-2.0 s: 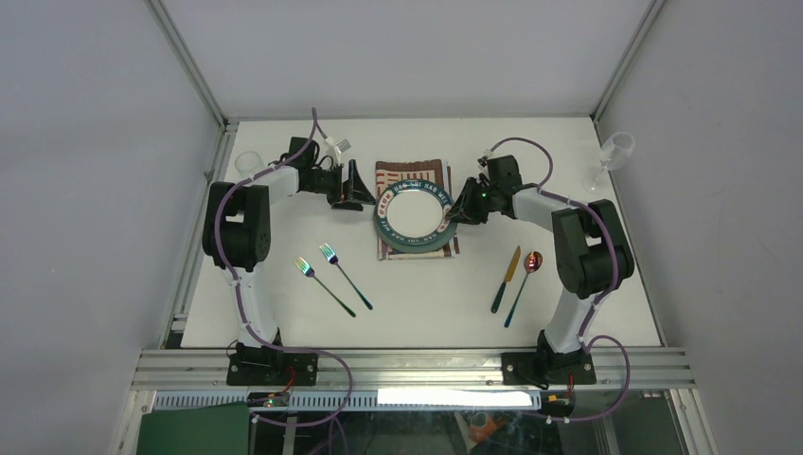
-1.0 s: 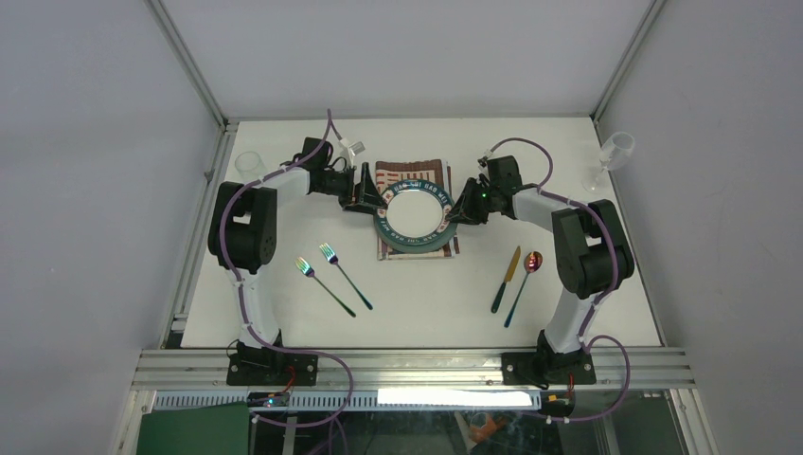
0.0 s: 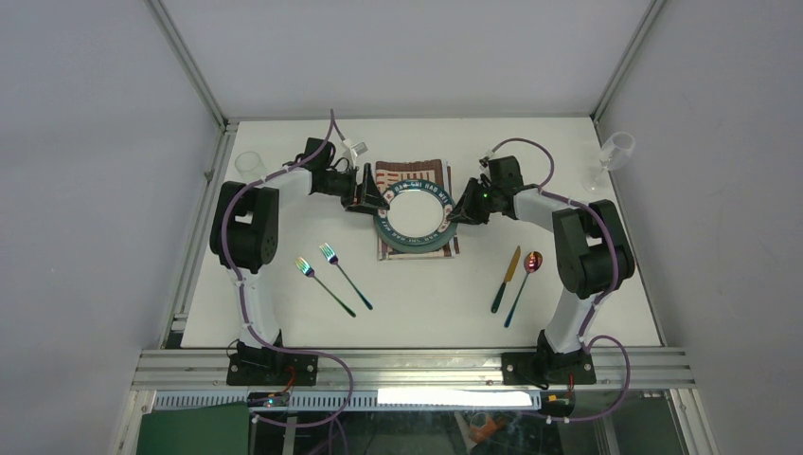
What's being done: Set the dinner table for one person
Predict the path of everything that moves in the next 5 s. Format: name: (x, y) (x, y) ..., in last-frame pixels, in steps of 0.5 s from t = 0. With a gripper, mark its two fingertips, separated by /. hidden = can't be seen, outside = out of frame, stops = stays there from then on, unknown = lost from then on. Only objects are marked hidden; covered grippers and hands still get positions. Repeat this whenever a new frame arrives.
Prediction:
white plate with lettered green rim: (415, 212) (415, 212) (415, 211) (415, 210) (426, 206) (460, 212) (484, 225) (496, 244) (509, 267) stops
knife with gold blade: (506, 279) (506, 279) (506, 279) (506, 279) (506, 279) (506, 279) (506, 279) (511, 285) (522, 299) stops
iridescent spoon: (523, 287) (523, 287) (523, 287) (523, 287) (523, 287) (523, 287) (523, 287) (526, 290) (533, 292) (541, 280) (547, 278)
robot's left gripper: (378, 212)/(390, 208) (381, 214)/(388, 210) (383, 213)/(388, 211) (385, 214)/(386, 213) (394, 210)/(395, 210) (434, 201)/(435, 202) (457, 222)/(459, 222) (472, 237)/(473, 237) (478, 250)/(479, 251) (474, 244)/(482, 249) (454, 198)/(471, 210)
robot's right gripper: (447, 218)/(449, 219) (447, 217)/(450, 218) (447, 217)/(449, 218) (448, 218)/(448, 218) (457, 217)/(457, 217) (491, 232)/(491, 232) (515, 254)/(515, 254) (499, 242)/(499, 242) (493, 238)/(495, 239) stops

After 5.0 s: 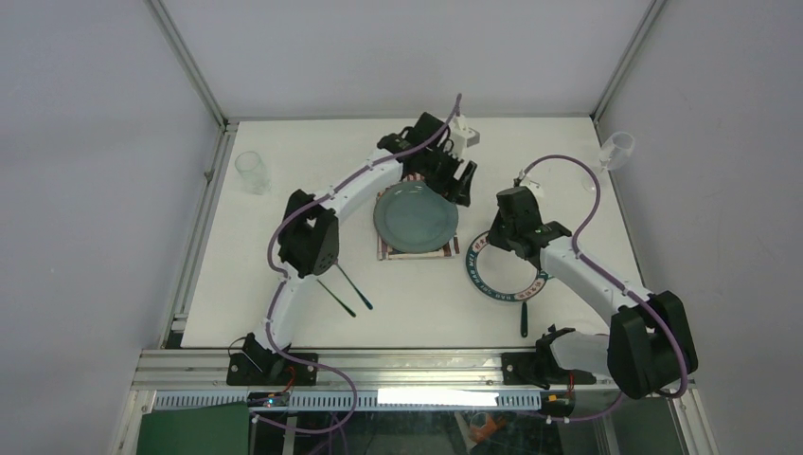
white plate with lettered green rim: (507, 264) (506, 263) (499, 254) (495, 240) (492, 229) (498, 229) (497, 229) (508, 228) (541, 223) stops
robot's left gripper: (450, 191)/(468, 203) (416, 148)/(439, 161) (401, 158)/(424, 169) (396, 161)/(420, 174) (396, 160)/(421, 173) (396, 161)/(420, 175) (393, 165)/(419, 178) (393, 164)/(419, 178) (391, 164)/(417, 177) (337, 161)/(362, 162) (363, 200)/(379, 197)
robot's right gripper: (490, 235)/(492, 236) (490, 251)/(491, 251) (489, 234)/(489, 234) (503, 221)/(503, 221) (516, 226)/(516, 226) (465, 217)/(465, 217) (459, 229)/(459, 229) (469, 234)/(469, 234) (502, 234)/(502, 234) (459, 206)/(476, 213) (448, 214)/(461, 220)

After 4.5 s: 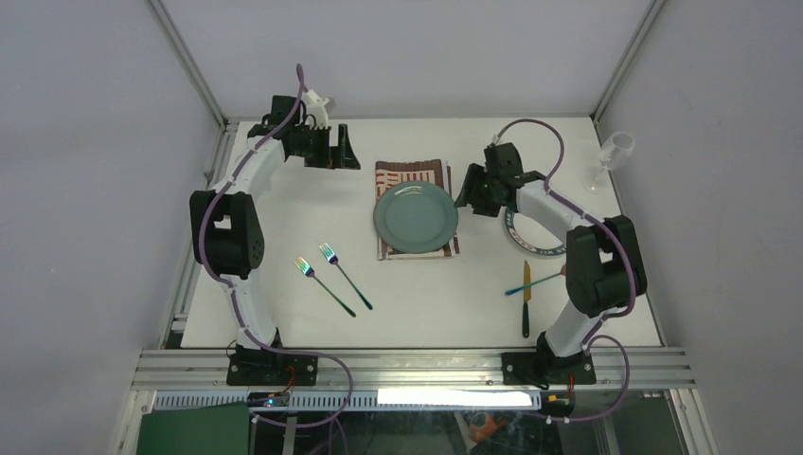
plain teal plate: (415, 217) (415, 217) (415, 217) (415, 218) (414, 219) (410, 217) (405, 211) (403, 216) (406, 219) (409, 222) (397, 214)
robot's left gripper: (337, 166)/(361, 167) (364, 201)/(379, 197) (378, 215)/(390, 209) (379, 218)/(389, 213) (383, 223)/(385, 222) (379, 220)/(381, 219) (374, 213)/(376, 212) (373, 217)/(375, 217) (380, 223)/(382, 223) (379, 225)/(381, 224) (371, 221)/(374, 220)
robot's right gripper: (457, 204)/(474, 211) (448, 214)/(461, 219) (446, 213)/(456, 217) (447, 216)/(451, 218) (445, 216)/(449, 217) (442, 215)/(447, 216) (437, 214)/(443, 214) (431, 218)/(436, 219) (417, 218)/(423, 222) (420, 223)/(421, 224) (412, 216)/(414, 217)

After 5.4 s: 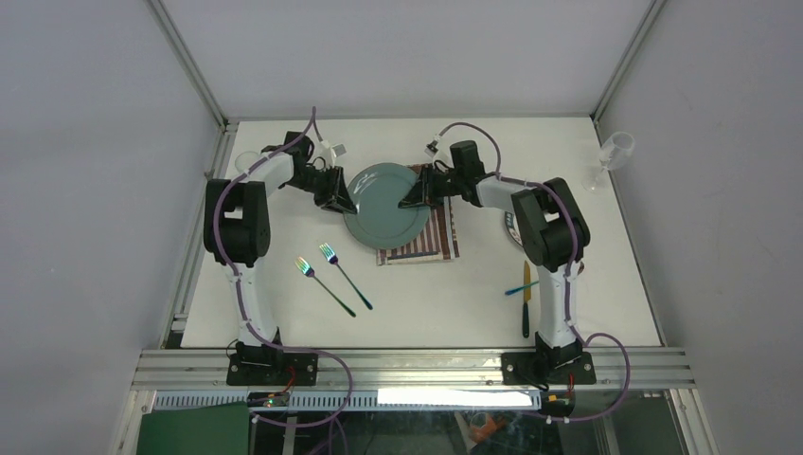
plain teal plate: (386, 206) (376, 212) (366, 218) (359, 221) (352, 221) (344, 219) (333, 214) (325, 208) (332, 205) (336, 200) (337, 201)
robot's left gripper: (356, 213)/(359, 212) (340, 221)/(343, 220) (335, 222)/(338, 221) (327, 219)/(329, 218) (320, 219)/(322, 218) (312, 219)/(314, 218) (303, 216)/(304, 214) (293, 209)/(295, 208) (302, 205)/(304, 204) (307, 198)/(310, 198) (306, 199)/(310, 198)
robot's right gripper: (397, 206)/(399, 207) (380, 217)/(383, 219) (375, 221)/(380, 223) (375, 232)/(379, 234) (376, 234)/(380, 235) (376, 231)/(377, 231) (365, 222)/(366, 222) (359, 218)/(359, 218) (365, 217)/(366, 217) stops

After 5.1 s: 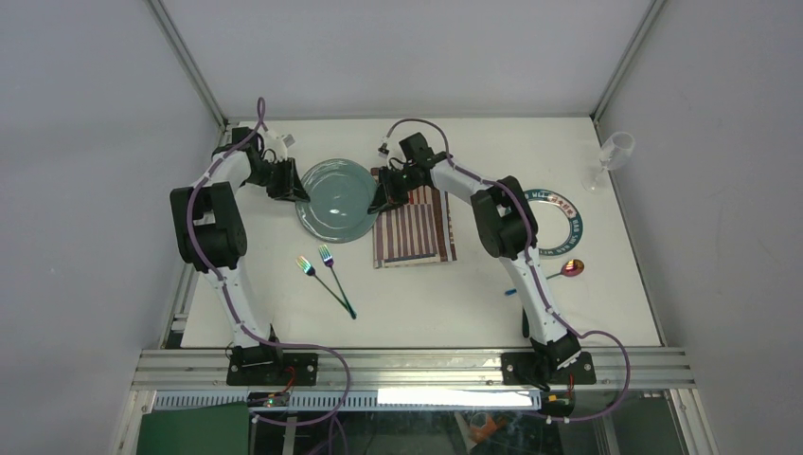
plain teal plate: (338, 201) (340, 201) (341, 199) (343, 194) (349, 194) (353, 194) (356, 194) (358, 195) stops
brown striped placemat: (412, 216) (412, 216) (412, 215) (414, 214) (420, 214) (423, 213) (425, 211) stops
robot's left gripper: (307, 200)/(310, 199) (311, 201)/(315, 200) (313, 194)/(321, 192) (315, 188)/(323, 186) (323, 188)/(331, 187) (324, 191)/(331, 190) (324, 197)/(330, 196) (324, 200)/(330, 199) (325, 201)/(331, 201) (325, 202)/(331, 201) (319, 201)/(332, 201)
robot's right gripper: (369, 214)/(371, 214) (370, 214)/(372, 214) (370, 211)/(373, 212) (370, 208)/(375, 209) (380, 207)/(385, 208) (384, 205)/(388, 206) (387, 200)/(391, 201) (388, 194)/(393, 195) (390, 183)/(396, 185) stops

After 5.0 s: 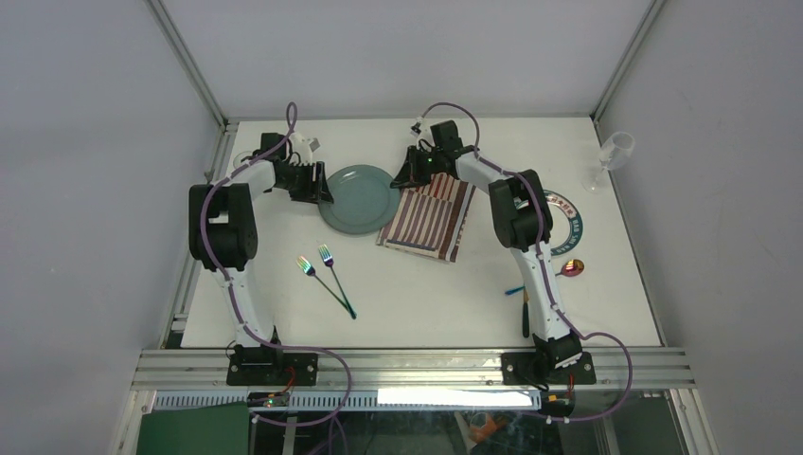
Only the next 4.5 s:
plain teal plate: (359, 200) (355, 203) (337, 222) (322, 239) stops
iridescent fork with blue-green handle: (336, 279) (336, 279) (342, 273) (348, 265) stops
robot's left gripper: (318, 201)/(332, 201) (306, 195)/(321, 195) (308, 169)/(326, 173) (308, 179)/(330, 183) (312, 179)/(331, 184) (358, 208)/(368, 212) (383, 212)/(393, 218) (394, 204)/(402, 209) (393, 210)/(401, 214) (397, 203)/(405, 207)
robot's right gripper: (393, 187)/(393, 187) (391, 188)/(391, 188) (357, 213)/(358, 213) (353, 215)/(359, 213) (378, 189)/(384, 187) (445, 231)/(448, 231) (451, 246)/(458, 246) (431, 263)/(431, 263) (428, 266)/(428, 266) (440, 244)/(440, 244)

